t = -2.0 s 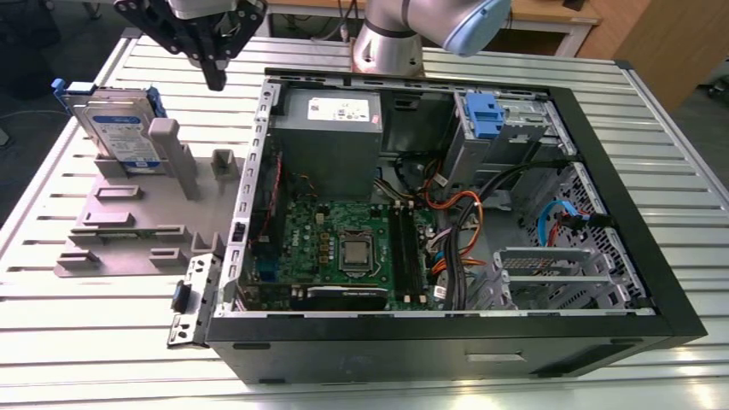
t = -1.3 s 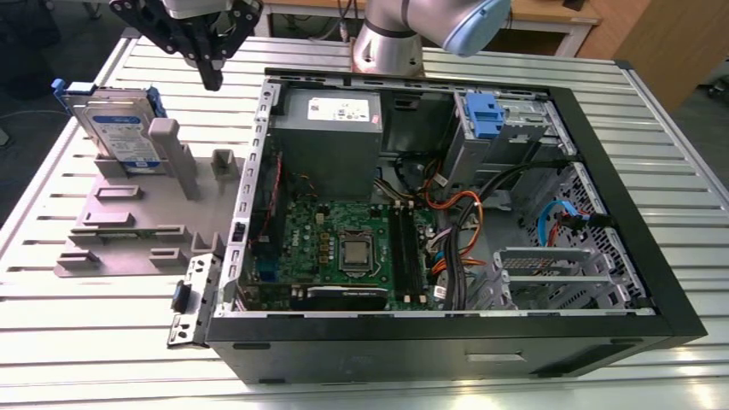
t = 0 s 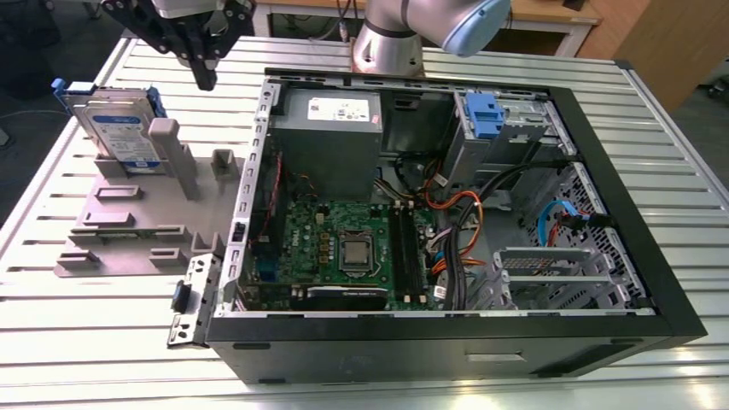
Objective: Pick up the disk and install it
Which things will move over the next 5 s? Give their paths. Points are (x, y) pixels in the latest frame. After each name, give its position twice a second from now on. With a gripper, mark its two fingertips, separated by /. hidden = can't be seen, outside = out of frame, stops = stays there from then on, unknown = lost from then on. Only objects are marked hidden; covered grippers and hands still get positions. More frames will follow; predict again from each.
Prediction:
gripper: (212, 88)/(212, 88) (210, 88)/(210, 88) (208, 88)/(207, 88) (205, 88)/(204, 88) (202, 88)/(201, 88) (199, 88)/(199, 88) (196, 88)/(196, 88) (194, 88)/(193, 88) (192, 88)/(191, 88) stops

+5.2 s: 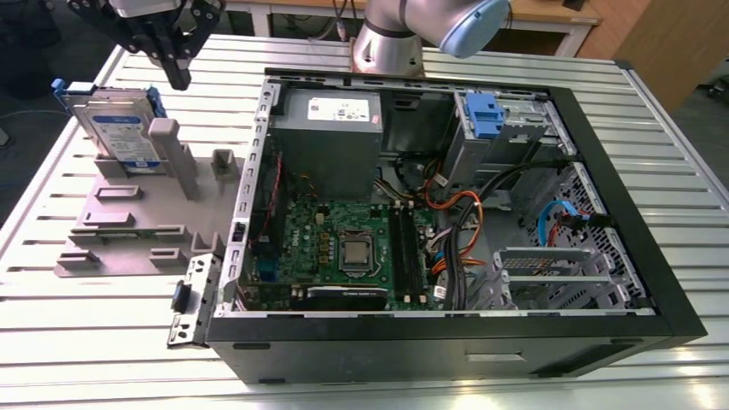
gripper: (186, 88)/(186, 88) (184, 88)/(184, 88) (182, 88)/(181, 88) (180, 88)/(179, 88) (177, 88)/(176, 88) (174, 88)/(174, 88) (172, 88)/(171, 88) (170, 88)/(169, 88) (168, 89)/(167, 89) stops

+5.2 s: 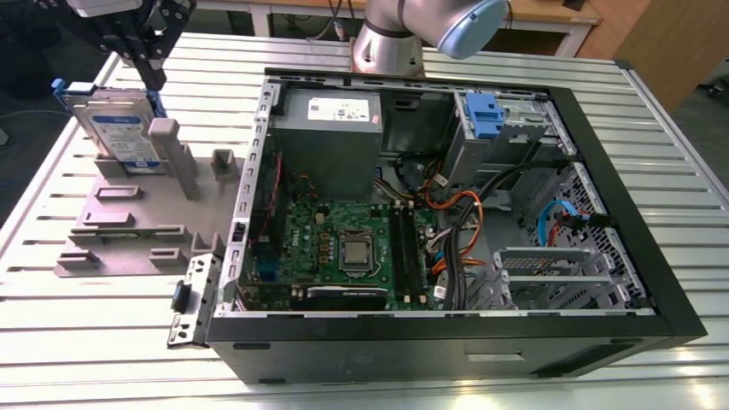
gripper: (162, 89)/(161, 89) (159, 89)/(159, 89) (157, 89)/(156, 89) (154, 89)/(154, 89) (152, 89)/(152, 89) (150, 89)/(149, 89) (148, 90)/(147, 90) (145, 90)/(145, 90) (143, 90)/(143, 90) stops

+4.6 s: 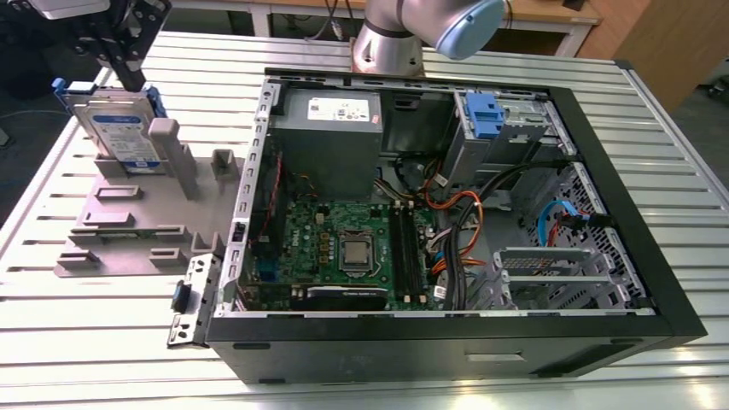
gripper: (141, 90)/(141, 90) (139, 91)/(138, 91) (137, 91)/(136, 91) (134, 91)/(134, 91) (132, 91)/(131, 91) (129, 91)/(129, 91) (127, 91)/(126, 91) (124, 91)/(123, 91) (121, 91)/(120, 91) stops

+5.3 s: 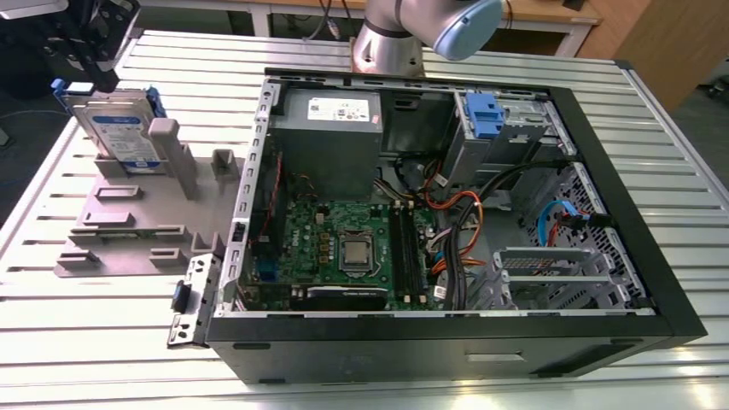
gripper: (115, 91)/(114, 91) (112, 92)/(112, 91) (110, 92)/(110, 91) (107, 92)/(107, 92) (104, 92)/(104, 92) (99, 92)/(99, 92) (97, 92)/(96, 92) (94, 92)/(94, 92) (92, 92)/(91, 92) stops

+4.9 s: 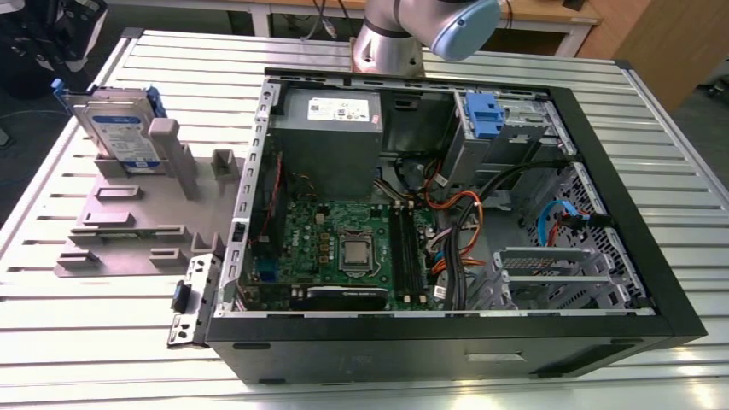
gripper: (87, 92)/(87, 92) (85, 92)/(84, 92) (82, 92)/(82, 92) (80, 92)/(79, 92) (78, 93)/(77, 93) (75, 93)/(74, 93) (72, 93)/(72, 93) (70, 93)/(69, 93) (67, 93)/(67, 93) (64, 93)/(64, 93) (61, 93)/(61, 93)

